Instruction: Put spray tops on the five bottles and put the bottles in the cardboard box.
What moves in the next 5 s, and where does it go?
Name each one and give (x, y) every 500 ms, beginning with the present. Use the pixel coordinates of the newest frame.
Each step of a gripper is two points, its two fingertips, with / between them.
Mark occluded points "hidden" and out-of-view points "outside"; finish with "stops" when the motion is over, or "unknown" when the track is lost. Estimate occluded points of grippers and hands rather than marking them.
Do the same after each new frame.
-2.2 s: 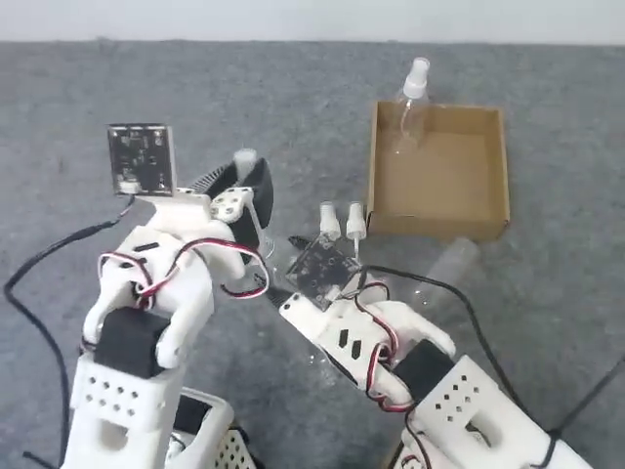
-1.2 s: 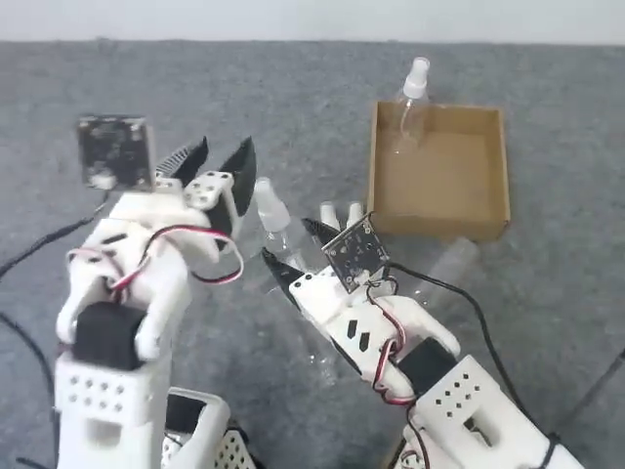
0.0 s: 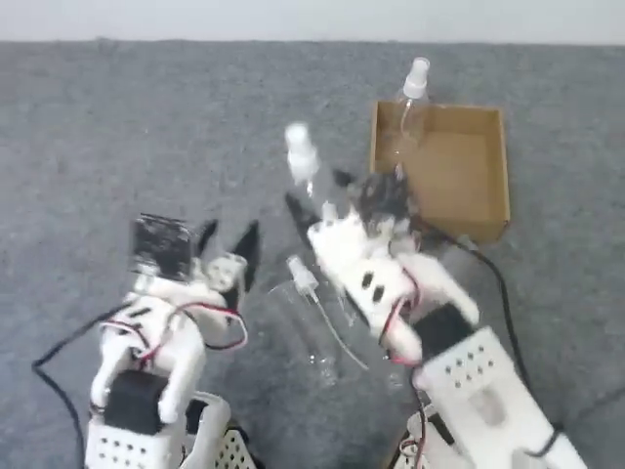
clear plastic bottle: (320, 198) (315, 191) (322, 200) (384, 167) (445, 134) (467, 123) (467, 124) (466, 126) hidden hidden hidden
white spray top: (307, 164) (301, 154) (308, 165) (376, 132) (444, 99) (474, 87) (475, 90) (474, 93) (477, 97) stops
left gripper: (217, 220)/(257, 221) (248, 224)/(304, 248) (252, 222)/(311, 256) (239, 219)/(275, 238) (226, 216)/(238, 221) (223, 215)/(228, 216) stops
right gripper: (286, 193)/(334, 171) (282, 184)/(332, 163) (289, 195)/(339, 172) (358, 157)/(403, 144) (428, 119)/(467, 115) (451, 99)/(489, 102) (450, 99)/(488, 104) (448, 101)/(486, 107) (447, 104)/(491, 110) (448, 99)/(496, 106) (459, 108)/(506, 115)

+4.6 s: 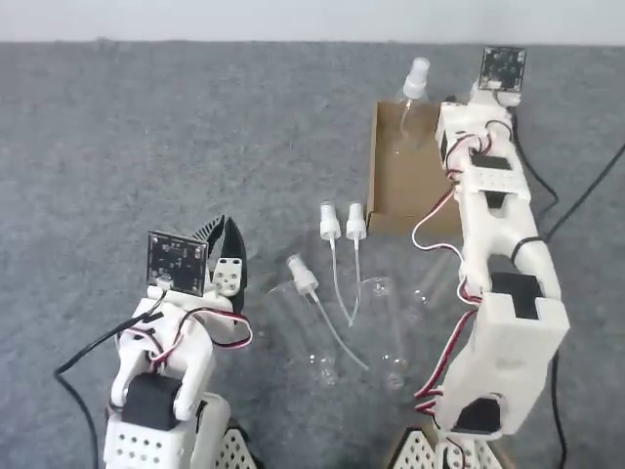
clear plastic bottle: (446, 272) (446, 272) (446, 272) hidden hidden (561, 313) (559, 307) (557, 305) (557, 305) (555, 303) hidden
left gripper: (224, 216)/(229, 217) (224, 216)/(229, 217) (222, 218)/(228, 219) (219, 222)/(225, 223) (216, 227)/(221, 228) stops
right gripper: (449, 97)/(497, 104) (463, 112)/(509, 119) (466, 144)/(511, 151) (455, 202)/(499, 207) (444, 259)/(488, 264) (518, 297)/(557, 315) (566, 291)/(600, 318) (562, 276)/(600, 298) (561, 318)/(576, 281) (555, 318)/(573, 281) (547, 311)/(574, 292)

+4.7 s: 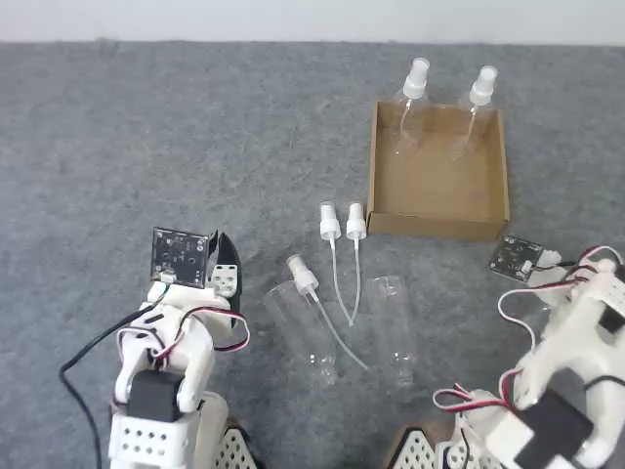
white spray top: (333, 242) (333, 242) (333, 242) (333, 242) (333, 242) (333, 242) (333, 242) (333, 242) (333, 242) (333, 242) (316, 248)
left gripper: (217, 231)/(223, 232) (217, 231)/(223, 232) (217, 231)/(223, 232) (217, 231)/(223, 232) (217, 231)/(223, 232) (236, 225)/(245, 227) (267, 216)/(283, 219) (298, 207)/(320, 211) (304, 214)/(332, 218) (311, 219)/(339, 222) (308, 225)/(328, 227)
right gripper: (553, 318)/(572, 280) (542, 307)/(574, 299) (533, 299)/(575, 315) (526, 303)/(569, 320) (518, 308)/(563, 324) (520, 302)/(565, 318) (528, 288)/(573, 306) (536, 275)/(581, 294) (545, 275)/(588, 295) (549, 278)/(590, 297) (550, 278)/(591, 298)

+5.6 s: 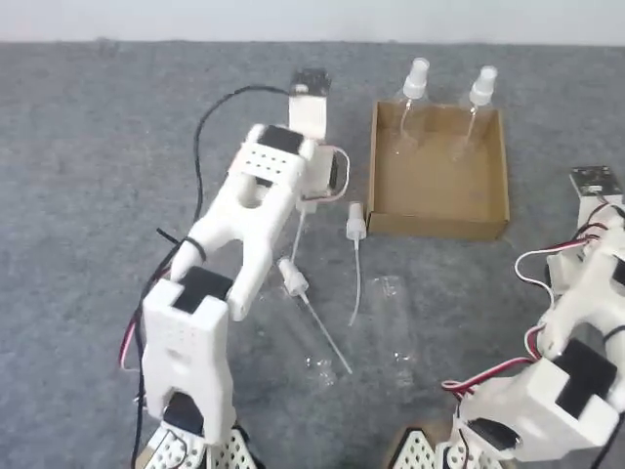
white spray top: (304, 215) (262, 249) (219, 282) (211, 289) (211, 289) (195, 267) (169, 231) (141, 185) (121, 134) (159, 121) (194, 124)
left gripper: (301, 192)/(318, 194) (257, 221)/(275, 223) (214, 250)/(232, 252) (205, 256)/(224, 258) (205, 256)/(224, 258) (186, 231)/(205, 232) (155, 189)/(174, 188) (118, 140)/(141, 135) (86, 91)/(115, 83) (125, 70)/(155, 64) (165, 74)/(193, 69)
right gripper: (550, 278)/(591, 298) (541, 274)/(583, 293) (532, 270)/(575, 288) (528, 277)/(567, 293) (523, 296)/(557, 304) (493, 277)/(528, 276) (423, 245)/(459, 233) (318, 255)/(351, 230) (265, 260)/(298, 228) (245, 272)/(276, 234) (244, 273)/(273, 234)

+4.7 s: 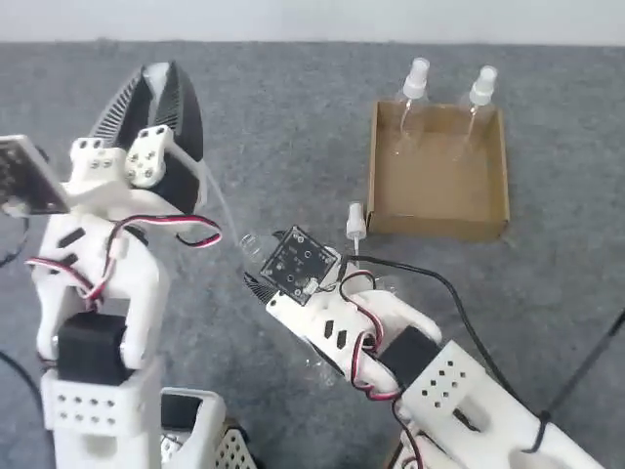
clear plastic bottle: (280, 271) (280, 271) (287, 263) (293, 254) (297, 249) (299, 247) (301, 252) (303, 249) (328, 219) (328, 200) (317, 192)
white spray top: (176, 119) (206, 127) (230, 158) (255, 188) (270, 202) (279, 205) (284, 217) (287, 208) (317, 175) (315, 157) (301, 151)
left gripper: (144, 66)/(174, 62) (179, 79)/(206, 73) (205, 113)/(232, 109) (232, 146)/(257, 145) (232, 149)/(262, 148) (216, 131)/(253, 128) (234, 139)/(270, 138) (212, 163)/(249, 160) (229, 200)/(265, 203) (248, 214)/(299, 231) (262, 221)/(327, 249)
right gripper: (244, 273)/(273, 234) (244, 273)/(273, 234) (251, 263)/(283, 225) (257, 254)/(293, 216) (262, 248)/(299, 212) (265, 243)/(304, 211) (266, 245)/(306, 216) (272, 242)/(311, 212) (297, 212)/(341, 186) (299, 197)/(345, 173) (291, 193)/(337, 170)

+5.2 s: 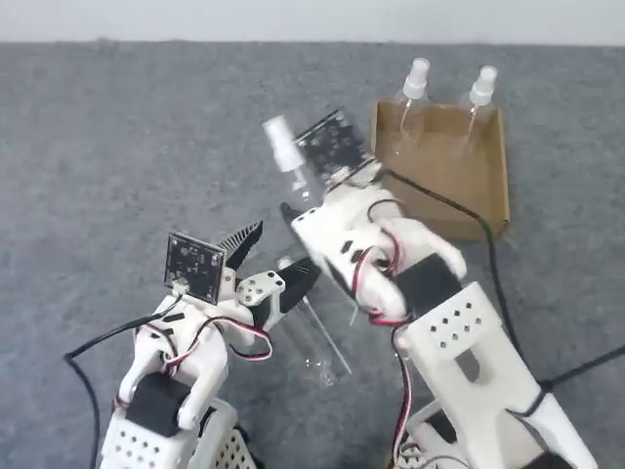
clear plastic bottle: (308, 200) (304, 202) (352, 208) (384, 176) (417, 143) (414, 142) (407, 149) stops
white spray top: (290, 159) (289, 162) (346, 169) (383, 139) (421, 109) (420, 110) (410, 117) (413, 118) stops
left gripper: (262, 221)/(327, 249) (264, 221)/(328, 250) (264, 221)/(331, 247) (263, 222)/(303, 237) (263, 223)/(275, 227) stops
right gripper: (282, 203)/(327, 177) (274, 204)/(321, 177) (317, 203)/(367, 180) (356, 167)/(401, 151) (394, 130)/(436, 123) (396, 129)/(436, 123) (389, 138)/(428, 132) (386, 135)/(434, 131) stops

